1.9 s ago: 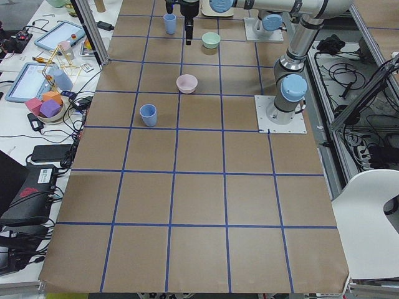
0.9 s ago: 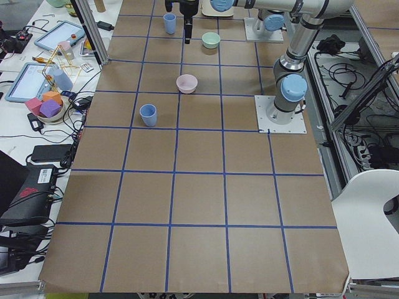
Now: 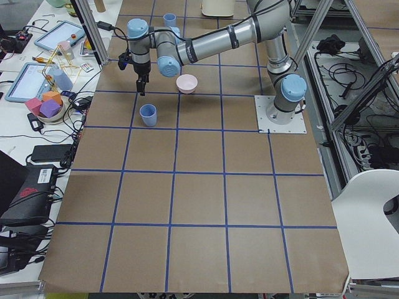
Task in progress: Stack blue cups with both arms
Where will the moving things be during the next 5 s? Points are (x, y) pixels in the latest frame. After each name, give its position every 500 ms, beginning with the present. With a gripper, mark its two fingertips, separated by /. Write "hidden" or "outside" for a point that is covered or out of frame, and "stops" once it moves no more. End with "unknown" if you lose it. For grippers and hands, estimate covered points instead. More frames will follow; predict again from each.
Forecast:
blue cup: (148, 115) (148, 115) (148, 115) (149, 110) (156, 86) (166, 70) (176, 63) (187, 55) stops
robot's left gripper: (145, 94)/(148, 81) (146, 109)/(149, 97) (150, 112)/(152, 104) (151, 105)/(151, 105) (158, 78)/(158, 77) (174, 48)/(174, 47) (185, 41)/(185, 41) (187, 47)/(187, 46) (188, 49)/(188, 48) (189, 50)/(188, 49) (183, 46)/(182, 37)
robot's right gripper: outside outside (170, 6)/outside (169, 13)/(169, 4) (169, 19)/(170, 11) (171, 23)/(172, 15) (172, 26)/(173, 19) (173, 23)/(173, 22) (173, 18)/(173, 18) (172, 16)/(172, 16) (172, 15)/(172, 14)

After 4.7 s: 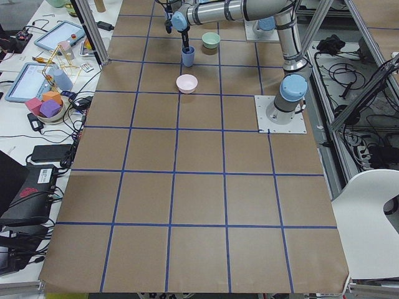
blue cup: hidden hidden (181, 17) (183, 25) (186, 34) (186, 37) (186, 40) (187, 46) (188, 49) stops
robot's left gripper: (188, 51)/(187, 46) (176, 41)/(173, 30) (163, 40)/(162, 27) (167, 43)/(166, 30) (176, 49)/(175, 36) (183, 49)/(183, 36) stops
robot's right gripper: (172, 16)/(172, 15) (173, 14)/(173, 13) (180, 14)/(180, 14) (187, 26)/(187, 26) (188, 34)/(188, 33) (188, 37)/(188, 37) (188, 38)/(188, 38) (187, 40)/(188, 39) (185, 40)/(187, 34) (177, 29)/(179, 19) (176, 14)/(178, 5)

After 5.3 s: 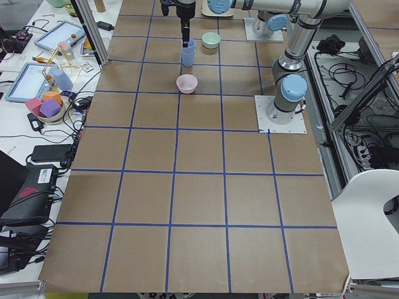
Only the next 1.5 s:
robot's right gripper: (180, 6)/outside (185, 0)/outside outside outside

